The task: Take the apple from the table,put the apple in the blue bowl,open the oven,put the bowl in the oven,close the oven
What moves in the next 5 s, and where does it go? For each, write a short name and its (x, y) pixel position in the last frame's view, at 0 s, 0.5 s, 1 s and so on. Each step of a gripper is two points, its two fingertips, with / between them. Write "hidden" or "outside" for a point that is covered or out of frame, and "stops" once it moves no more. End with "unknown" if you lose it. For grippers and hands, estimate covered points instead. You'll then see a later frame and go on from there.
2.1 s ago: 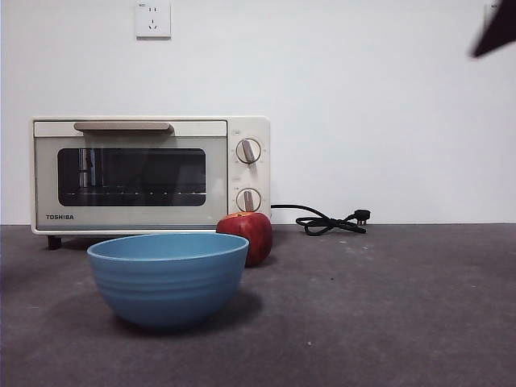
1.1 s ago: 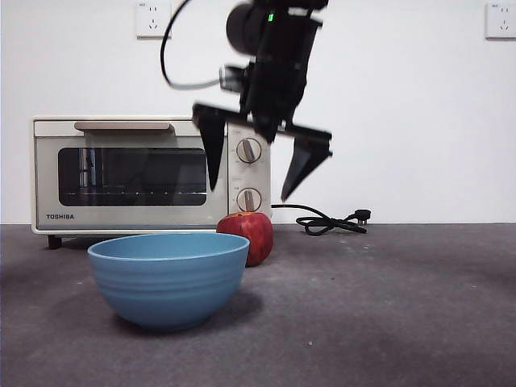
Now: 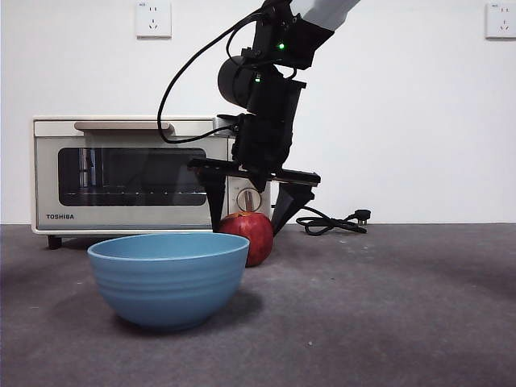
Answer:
red apple: (245, 239) (260, 238) (228, 147) (187, 157) (152, 216) (161, 268) (168, 269) (164, 270) stops
left gripper: outside outside outside outside outside outside outside outside (42, 115)/(46, 111) (95, 96)/(99, 93) (108, 118)/(112, 115)
right gripper: (216, 234)/(272, 238) (229, 233)/(286, 232) (191, 141)/(263, 141) (143, 149)/(230, 152) (102, 210)/(201, 209) (107, 263)/(206, 258) (104, 263)/(218, 257) (166, 161)/(243, 161) (319, 124)/(335, 126) (410, 180)/(416, 183) (404, 179)/(410, 184)

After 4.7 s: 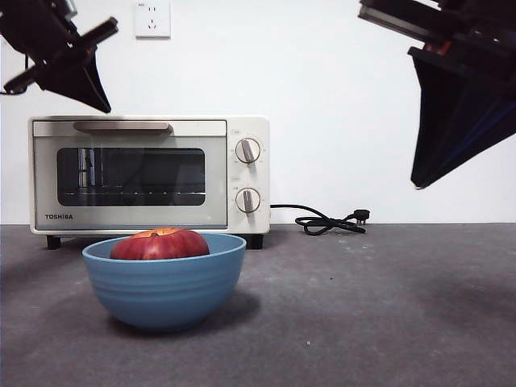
red apple: (161, 271) (161, 271) (161, 271) (161, 271) (161, 271) (161, 271) (161, 271) (161, 271) (161, 271) (165, 271) (166, 236)
blue bowl: (165, 281) (165, 281) (167, 281) (167, 281) (167, 281) (167, 281) (167, 281) (167, 281) (167, 281) (168, 281) (169, 249)
oven door with glass window: (131, 175) (131, 175) (129, 176) (120, 183) (113, 215) (109, 237) stops
left gripper: (106, 113)/(110, 110) (109, 121)/(114, 119) (112, 127)/(116, 125) (99, 151)/(104, 149) (77, 213)/(82, 210) (63, 235)/(69, 232) (62, 201)/(69, 198) outside outside outside outside
right gripper: (414, 184)/(420, 189) (398, 175)/(404, 181) (394, 173)/(401, 180) (395, 173)/(401, 181) (396, 173)/(401, 181) (373, 152)/(383, 161) (310, 122)/(332, 137) (224, 177)/(268, 193) (213, 231)/(254, 240) (224, 251)/(246, 256) (234, 221)/(242, 222)

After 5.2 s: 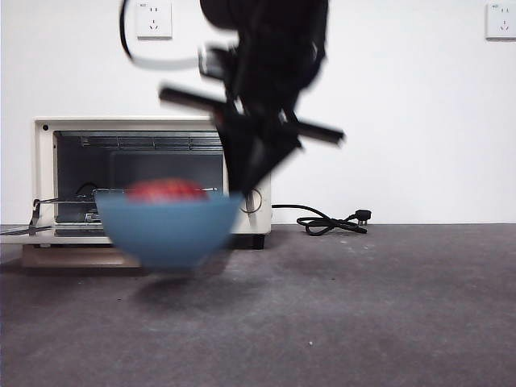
red apple: (166, 214) (123, 149) (169, 160) (173, 161) (176, 167) (174, 168) (169, 170) stops
blue bowl: (169, 230) (123, 156) (168, 165) (171, 166) (174, 171) (172, 173) (168, 177) stops
right gripper: (235, 198)/(242, 199) (174, 148)/(177, 153) (208, 160)/(211, 165) (210, 161)/(213, 167) (211, 167)/(214, 172) (206, 165)/(215, 172) (195, 160)/(215, 169) (200, 153)/(224, 163) (211, 118)/(238, 127) (208, 53)/(234, 57) (210, 31)/(227, 34)

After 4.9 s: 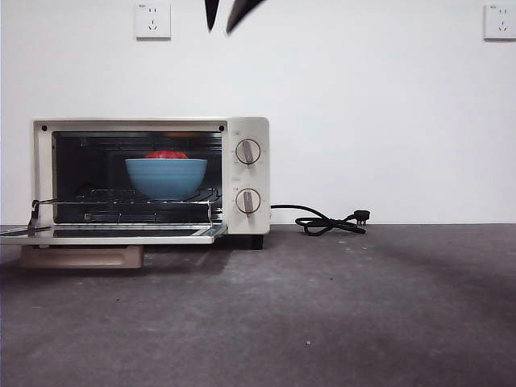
blue bowl: (167, 179) (167, 179) (167, 179) (167, 179) (167, 179) (168, 177) (172, 172) (175, 168) stops
oven door with glass window: (109, 237) (109, 237) (109, 237) (109, 237) (109, 237) (109, 233) (114, 207) (125, 176) (130, 175) stops
left gripper: outside outside outside outside outside outside outside (27, 131)/(30, 128) (64, 84)/(67, 80) outside outside

